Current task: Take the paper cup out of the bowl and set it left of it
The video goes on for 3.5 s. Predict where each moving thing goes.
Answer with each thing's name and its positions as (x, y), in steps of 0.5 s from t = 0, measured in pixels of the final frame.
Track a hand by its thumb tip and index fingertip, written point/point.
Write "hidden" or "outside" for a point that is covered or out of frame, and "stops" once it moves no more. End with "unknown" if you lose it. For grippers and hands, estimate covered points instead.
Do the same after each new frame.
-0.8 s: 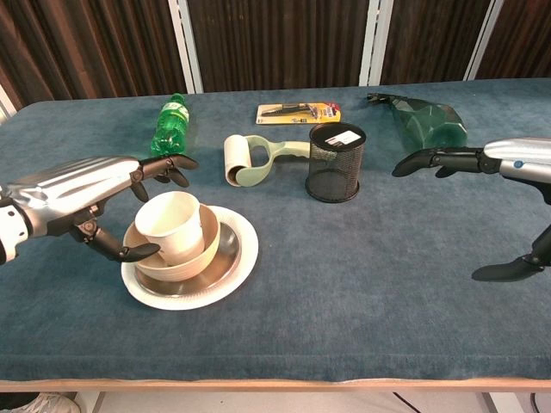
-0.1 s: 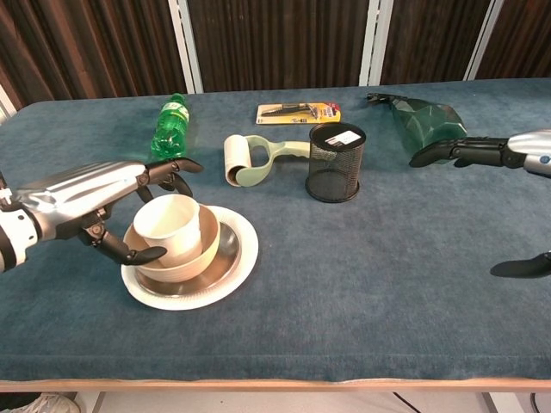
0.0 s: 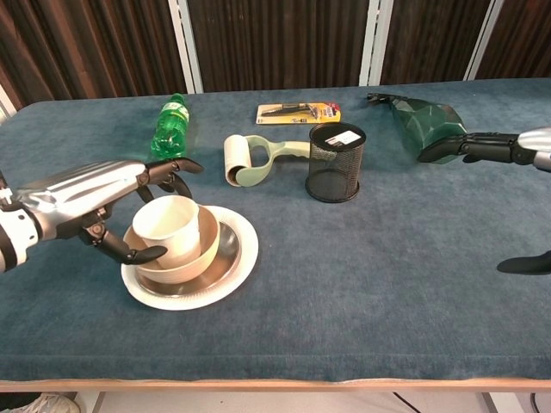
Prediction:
white paper cup: (169, 231) (168, 232) (150, 210) (68, 199) (26, 234) (23, 246) (23, 249) (22, 251)
left robot hand: (167, 250)/(203, 169) (169, 242)/(201, 168) (147, 215)/(181, 138) (61, 205)/(98, 123) (16, 241)/(54, 164) (2, 255)/(36, 175) outside outside

